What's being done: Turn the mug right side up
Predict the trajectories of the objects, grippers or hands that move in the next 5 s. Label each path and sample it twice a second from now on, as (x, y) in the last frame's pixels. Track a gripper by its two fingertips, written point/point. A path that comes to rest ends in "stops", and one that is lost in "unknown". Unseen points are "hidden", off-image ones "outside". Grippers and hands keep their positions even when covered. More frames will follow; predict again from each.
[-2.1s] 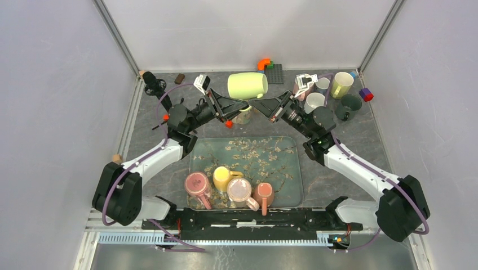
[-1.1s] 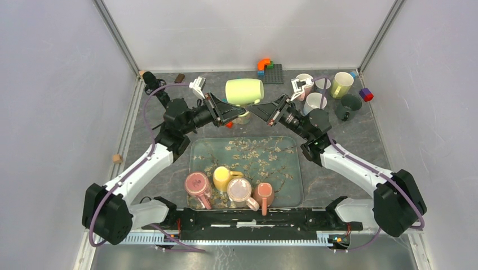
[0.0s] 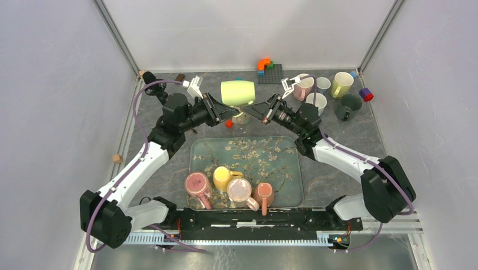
light green mug: (238, 94) (239, 89) (240, 85) (239, 84) (238, 84) (235, 88) (232, 93) (229, 95) (219, 88) (211, 82) (208, 89)
robot's left gripper: (237, 112)/(239, 111) (239, 106)/(240, 105) (240, 105)/(241, 103) (243, 104)/(243, 103) (243, 105)/(243, 104) (240, 109)/(241, 108) (237, 113)/(239, 112) (233, 115)/(234, 114) (222, 106)/(225, 106) (212, 100)/(215, 100) (207, 107)/(209, 107)
robot's right gripper: (242, 108)/(242, 108) (242, 103)/(242, 103) (242, 101)/(242, 101) (240, 100)/(240, 100) (239, 99)/(239, 99) (238, 104)/(238, 104) (236, 108)/(237, 108) (235, 111)/(240, 112) (238, 113)/(248, 112) (254, 118)/(269, 112) (266, 126)/(283, 120)

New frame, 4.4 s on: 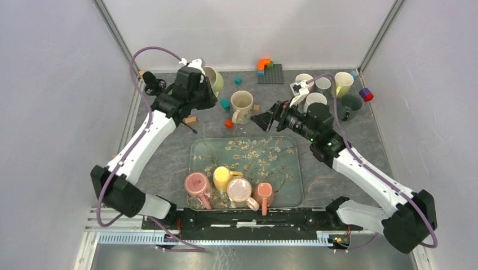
light green mug: (211, 81) (208, 88) (205, 96) (207, 100) stops
salmon mug with flower print: (264, 195) (264, 195) (264, 195) (264, 195) (264, 195) (264, 195) (264, 195) (265, 194) (273, 185) (277, 180) (277, 180)
robot's left gripper: (213, 100)/(216, 99) (207, 107)/(210, 106) (207, 113)/(209, 112) (208, 117)/(210, 116) (205, 118)/(214, 117) (198, 113)/(217, 111) (200, 123)/(220, 122) (204, 133)/(223, 134) (205, 133)/(223, 134) (221, 141)/(238, 147) (241, 158)/(257, 170)
robot's right gripper: (251, 116)/(265, 112) (265, 125)/(282, 118) (268, 130)/(285, 124) (268, 132)/(285, 125) (268, 133)/(285, 126) (268, 147)/(285, 140) (262, 180)/(280, 170) (261, 195)/(280, 184) (264, 186)/(284, 177) (266, 166)/(286, 161) (284, 132)/(307, 133)

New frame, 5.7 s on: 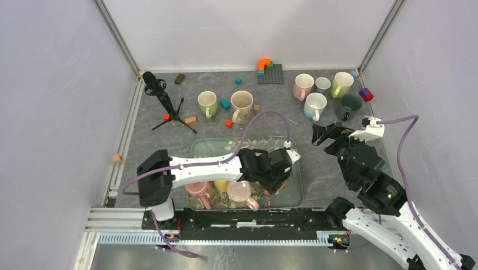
salmon mug with flower print: (277, 180) (277, 180) (277, 175) (274, 147) (273, 114) (277, 105) (281, 102) (283, 102) stops
robot's left gripper: (268, 180)/(277, 189) (269, 180)/(274, 186) (271, 180)/(274, 182) (266, 151)/(269, 153) (264, 117)/(267, 118) (268, 115)/(271, 115) (273, 112)/(276, 112) (275, 112)/(278, 112) stops
robot's right gripper: (314, 124)/(336, 130) (310, 125)/(332, 130) (306, 126)/(328, 130) (296, 128)/(316, 128) (261, 149)/(274, 142) (266, 145)/(269, 138) (268, 137)/(265, 131) (266, 125)/(263, 124) (271, 121)/(268, 120) stops

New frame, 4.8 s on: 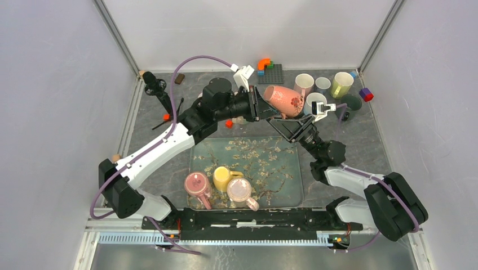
salmon mug with flower print: (284, 101) (288, 102) (288, 100) (284, 96) (282, 93) (279, 89) (276, 87) (274, 88) (272, 89) stops
robot's left gripper: (277, 112)/(280, 113) (280, 112)/(282, 113) (277, 113)/(285, 115) (264, 117)/(277, 121) (248, 123)/(263, 128) (241, 128)/(256, 133) (237, 130)/(252, 135) (233, 133)/(248, 138) (233, 133)/(248, 138) (233, 136)/(249, 140) (228, 155)/(245, 158)
robot's right gripper: (270, 119)/(267, 118) (272, 120)/(272, 119) (271, 118)/(272, 117) (273, 114)/(274, 113) (277, 113)/(279, 112) (278, 108)/(281, 107) (279, 103)/(281, 103) (275, 102)/(277, 102) (273, 105)/(277, 104) (269, 103)/(280, 102) (273, 109)/(291, 108)

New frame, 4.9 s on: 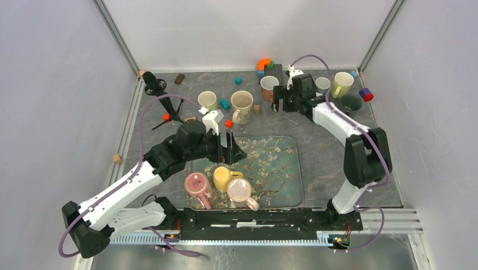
large pale pink mug: (240, 191) (240, 191) (240, 191) (246, 191) (254, 189) (258, 182) (257, 171) (257, 160) (255, 154) (254, 152) (252, 151)
robot's left gripper: (229, 152)/(246, 155) (223, 170)/(241, 175) (222, 191)/(241, 198) (232, 195)/(251, 203) (242, 186)/(262, 194) (249, 178)/(267, 187) (246, 155)/(262, 162) (241, 153)/(260, 160) (244, 165)/(265, 170) (241, 161)/(259, 165) (238, 156)/(252, 161)
robot's right gripper: (273, 107)/(291, 105) (274, 134)/(292, 130) (276, 140)/(295, 135) (284, 140)/(303, 135) (293, 138)/(315, 134) (299, 133)/(322, 130) stops

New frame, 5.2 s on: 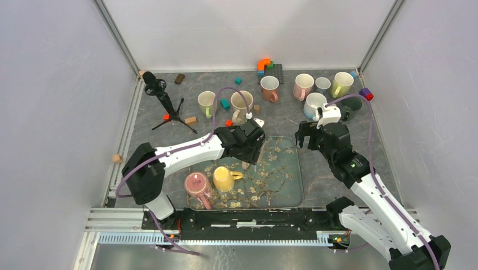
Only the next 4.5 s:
large pale pink mug: (251, 150) (253, 149) (254, 149) (256, 149) (259, 144) (266, 128) (280, 112) (287, 107) (291, 106) (292, 104)
robot's left gripper: (244, 156)/(255, 160) (245, 159)/(252, 162) (246, 157)/(252, 159) (248, 156)/(252, 158) (250, 151)/(254, 152) (254, 138)/(258, 139) (268, 122)/(272, 122) (278, 119)/(282, 120) (283, 115)/(286, 116) (282, 116)/(286, 117)
robot's right gripper: (296, 133)/(318, 131) (296, 134)/(318, 132) (294, 136)/(316, 135) (291, 139)/(312, 138) (283, 148)/(301, 145) (273, 153)/(285, 148) (272, 153)/(276, 147) (276, 142)/(274, 134) (275, 131)/(271, 125) (275, 127)/(271, 123)

